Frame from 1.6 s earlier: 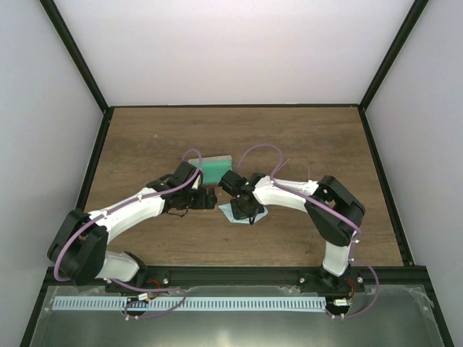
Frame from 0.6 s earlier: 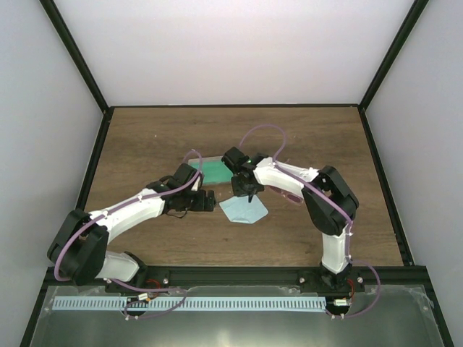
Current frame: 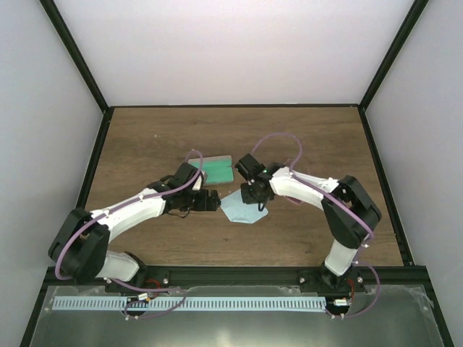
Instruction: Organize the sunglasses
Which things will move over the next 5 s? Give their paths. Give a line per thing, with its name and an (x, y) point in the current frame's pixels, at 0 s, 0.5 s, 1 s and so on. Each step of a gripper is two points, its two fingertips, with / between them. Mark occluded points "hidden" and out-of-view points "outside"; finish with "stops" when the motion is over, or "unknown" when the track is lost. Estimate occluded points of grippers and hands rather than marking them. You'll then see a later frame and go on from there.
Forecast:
light blue cleaning cloth: (244, 207) (244, 207) (244, 207) (244, 210) (244, 212) (243, 214) (243, 217) (244, 221) (246, 225) stops
robot's left gripper: (199, 204)/(221, 204) (215, 198)/(236, 197) (218, 200)/(239, 200) (220, 201)/(241, 202) (220, 204)/(228, 204) (226, 197)/(227, 197) (213, 200)/(235, 200) (210, 203)/(233, 203) (210, 204)/(232, 203) (215, 208)/(228, 208) (215, 207)/(228, 208)
robot's right gripper: (250, 198)/(253, 198) (243, 211)/(244, 211) (243, 217)/(243, 217) (244, 222)/(245, 222) (239, 230)/(240, 230) (242, 222)/(243, 222) (259, 214)/(260, 214) (257, 226)/(259, 226) (258, 234)/(261, 233) (263, 206)/(269, 207) (260, 208)/(267, 208)

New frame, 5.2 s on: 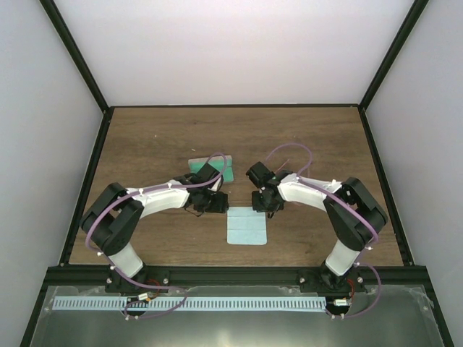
light blue cleaning cloth: (247, 226) (247, 226) (247, 226) (247, 226) (246, 223) (244, 220) (241, 213) (243, 211) (242, 212) (242, 214) (241, 217)
robot's left gripper: (214, 207)/(228, 208) (214, 207)/(229, 208) (219, 208)/(231, 209) (227, 208)/(237, 210) (232, 209)/(234, 209) (234, 207)/(234, 207) (231, 195)/(231, 195) (231, 195)/(231, 195) (230, 197)/(230, 197) (225, 204)/(226, 204) (228, 207)/(228, 207)
robot's right gripper: (260, 207)/(265, 207) (261, 207)/(261, 207) (261, 207)/(261, 207) (261, 207)/(261, 207) (260, 207)/(260, 207) (260, 207)/(260, 207) (257, 194)/(257, 194) (257, 192)/(257, 192) (254, 198)/(254, 198) (252, 203)/(252, 203) (251, 204)/(251, 204)

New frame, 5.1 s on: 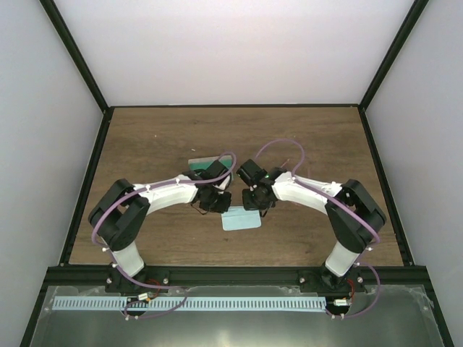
robot's left gripper: (226, 209)/(227, 209) (227, 212)/(228, 212) (227, 216)/(228, 216) (225, 217)/(226, 217) (226, 219)/(226, 219) (227, 220)/(229, 220) (222, 219)/(232, 221) (220, 216)/(231, 217) (219, 215)/(230, 216) stops
robot's right gripper: (252, 205)/(252, 205) (255, 208)/(255, 208) (256, 210)/(256, 210) (256, 214)/(256, 214) (257, 215)/(257, 215) (259, 217)/(259, 217) (256, 216)/(261, 216) (252, 214)/(252, 214) (251, 215)/(251, 215) (252, 224)/(252, 224) (247, 217)/(248, 217)

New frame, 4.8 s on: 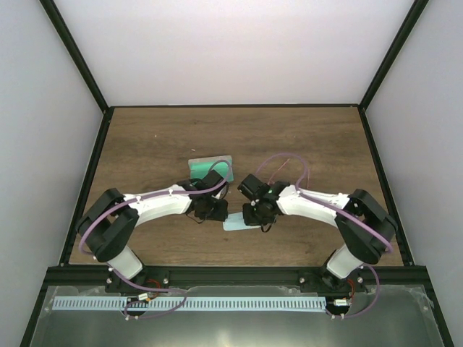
robot's left gripper: (217, 215)/(227, 216) (215, 216)/(226, 217) (215, 216)/(225, 217) (213, 216)/(224, 217) (214, 217)/(226, 217) (214, 221)/(228, 219) (214, 220)/(228, 218) (214, 220)/(228, 217) (217, 221)/(233, 219) (225, 221)/(234, 220) (231, 223)/(234, 222)
robot's right gripper: (250, 222)/(251, 222) (246, 216)/(246, 216) (248, 222)/(249, 222) (244, 226)/(245, 226) (248, 217)/(256, 217) (256, 211)/(264, 211) (258, 221)/(266, 220) (257, 219)/(260, 219) stops

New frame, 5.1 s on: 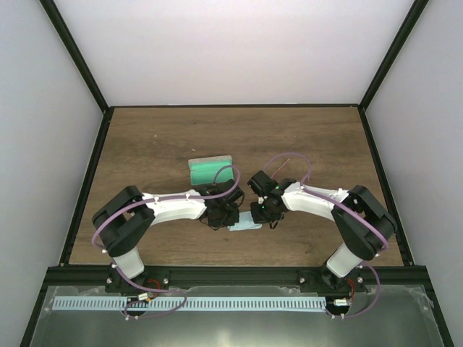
light blue cleaning cloth: (245, 220) (234, 206) (223, 191) (214, 180) (211, 177) stops
robot's left gripper: (232, 222)/(233, 222) (228, 218)/(229, 218) (216, 196)/(217, 196) (202, 175)/(202, 175) (200, 176)/(200, 176) (198, 177)/(199, 177) (193, 176)/(204, 175) (189, 173)/(209, 171) (190, 173)/(211, 169) (195, 173)/(215, 170) (196, 178)/(216, 176)
robot's right gripper: (259, 219)/(259, 219) (255, 212)/(255, 212) (237, 192)/(237, 192) (221, 175)/(221, 175) (221, 170)/(221, 170) (223, 172)/(223, 172) (223, 173)/(225, 173) (226, 177)/(231, 176) (215, 173)/(216, 173) (223, 176)/(224, 176) (227, 169)/(228, 169)

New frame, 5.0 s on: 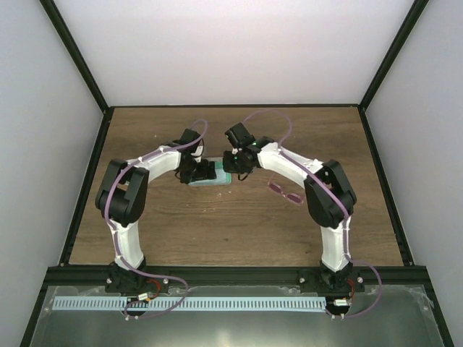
pink sunglasses: (288, 187) (288, 187) (288, 187) (288, 186) (285, 186) (281, 187) (276, 187) (273, 188) (273, 188) (275, 187) (277, 187)
robot's left gripper: (195, 179)/(215, 177) (199, 170)/(218, 168) (226, 178)/(244, 179) (240, 189)/(257, 192) (249, 194)/(266, 196) (261, 186)/(278, 189) (262, 178)/(281, 181) (245, 179)/(266, 183) (227, 190)/(249, 192) stops
robot's right gripper: (228, 168)/(229, 168) (277, 164)/(289, 169) (302, 187)/(313, 192) (301, 192)/(308, 195) (301, 194)/(303, 194) (291, 198)/(292, 198) (278, 195)/(283, 195) (272, 187)/(288, 188) (264, 180)/(287, 181) (269, 183)/(280, 183) (273, 180)/(277, 180)

